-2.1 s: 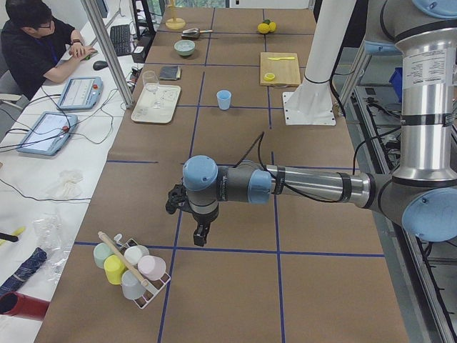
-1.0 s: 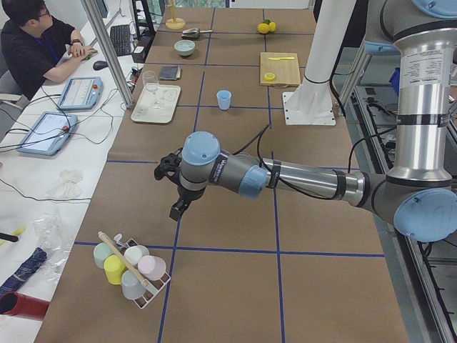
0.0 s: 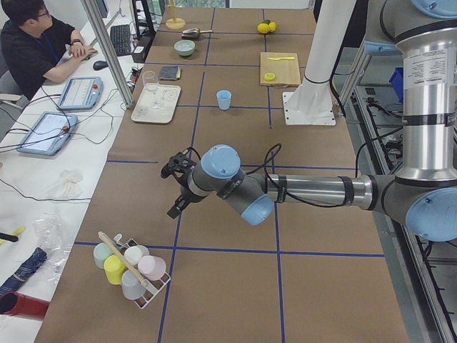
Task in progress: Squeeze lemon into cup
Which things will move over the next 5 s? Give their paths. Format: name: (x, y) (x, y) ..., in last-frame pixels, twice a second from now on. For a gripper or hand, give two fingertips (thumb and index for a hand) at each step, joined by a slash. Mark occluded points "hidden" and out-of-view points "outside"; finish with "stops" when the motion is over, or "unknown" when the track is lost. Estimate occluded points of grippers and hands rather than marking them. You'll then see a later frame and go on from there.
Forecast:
hand on the left: (86, 48)/(96, 50) (86, 48)/(96, 50) (86, 48)/(96, 50) (86, 48)/(96, 50) (86, 48)/(96, 50) (80, 47)/(90, 46) (67, 43)/(76, 36) (69, 43)/(78, 37) (70, 43)/(79, 39) (71, 43)/(80, 41) (72, 43)/(81, 44)
hand on the right: (69, 51)/(74, 56) (69, 51)/(74, 56) (69, 52)/(74, 57) (70, 52)/(75, 57) (71, 53)/(76, 58) (72, 55)/(76, 61) (74, 59)/(74, 66) stops
robot's left gripper: (172, 212)/(189, 193) (179, 220)/(195, 200) (182, 227)/(198, 206) stops
robot's right gripper: outside (224, 20)/(221, 15) (239, 47)/(236, 40) (255, 66)/(251, 58) (264, 75)/(261, 66) (268, 79)/(265, 69) stops

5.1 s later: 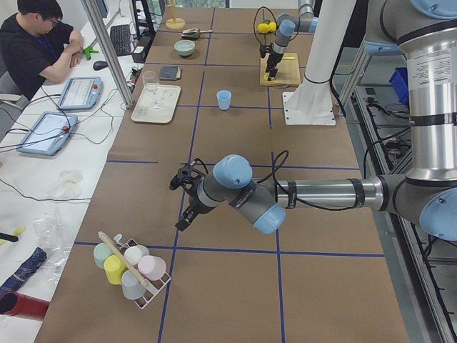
yellow cut lemon piece: (269, 76) (269, 76) (269, 76) (269, 75) (269, 74) (266, 71) (260, 68) (254, 67) (245, 69) (234, 77) (224, 88)
robot's right gripper: (268, 80)/(266, 72) (268, 80)/(266, 72) (268, 80)/(266, 73) (268, 79)/(266, 73) (268, 78)/(266, 73) (266, 74)/(264, 68) (259, 70)/(258, 65) (252, 70)/(252, 64) (243, 72)/(243, 66) (230, 81)/(231, 74) (221, 91)/(222, 84)

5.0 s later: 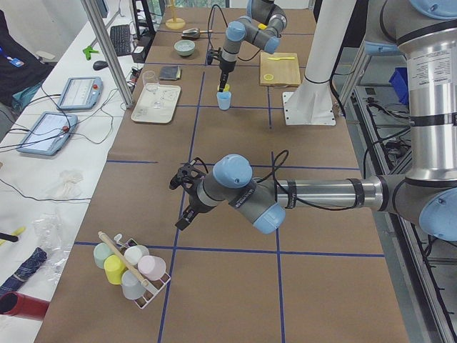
yellow cut lemon piece: (224, 88) (225, 90) (225, 93) (224, 97) stops
robot's left gripper: (179, 224)/(195, 204) (179, 224)/(195, 204) (179, 224)/(195, 204) (179, 224)/(195, 204) (180, 224)/(195, 204) (183, 222)/(198, 202) (186, 210)/(197, 190) (189, 194)/(195, 176) (195, 184)/(199, 169) (196, 177)/(199, 165) (197, 180)/(201, 169)
robot's right gripper: (221, 91)/(222, 84) (221, 94)/(222, 87) (223, 96)/(224, 89) (224, 97)/(225, 87) (223, 94)/(224, 83) (217, 66)/(214, 57) (213, 28)/(207, 21) (226, 8)/(223, 1) (236, 2)/outside stops

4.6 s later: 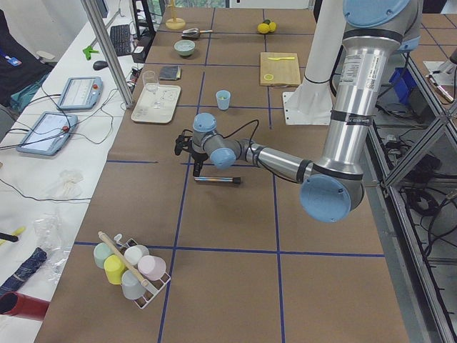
steel muddler with black tip: (218, 179) (218, 179) (218, 179) (218, 179) (218, 179) (218, 179) (218, 180) (218, 181) (218, 179) (218, 177) (216, 156)
robot's left gripper: (196, 177)/(200, 165) (197, 181)/(201, 169) (198, 181)/(202, 171) (200, 182)/(204, 172) (201, 184)/(204, 174) (201, 185)/(204, 175) (201, 183)/(204, 176) (202, 182)/(204, 177) (202, 181)/(204, 176) (202, 177)/(203, 172) (202, 159)/(204, 154)

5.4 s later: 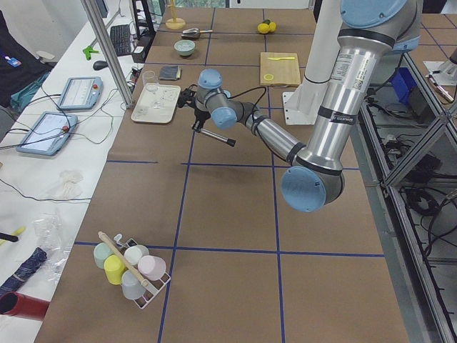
steel muddler with black tip: (214, 136) hidden hidden hidden hidden (215, 71) (216, 74) (217, 78) (218, 82) (212, 85) (206, 87)
robot's left gripper: (198, 132)/(200, 127) (196, 93)/(199, 89) (198, 66)/(203, 63) (206, 47)/(210, 45) (208, 47)/(213, 45) (210, 59)/(215, 57) (210, 67)/(214, 65) (213, 70)/(217, 68) (213, 74)/(217, 71) (216, 74)/(217, 73) (218, 69)/(218, 69)

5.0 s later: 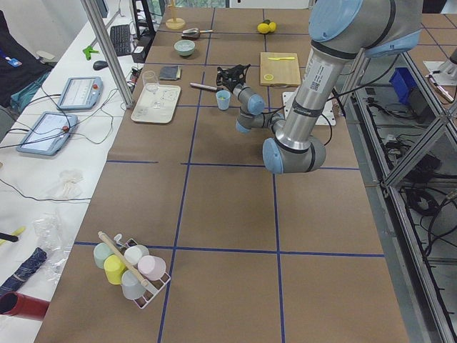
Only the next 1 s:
robot's left gripper: (218, 69)/(218, 69) (215, 60)/(219, 58) (204, 64)/(216, 58)

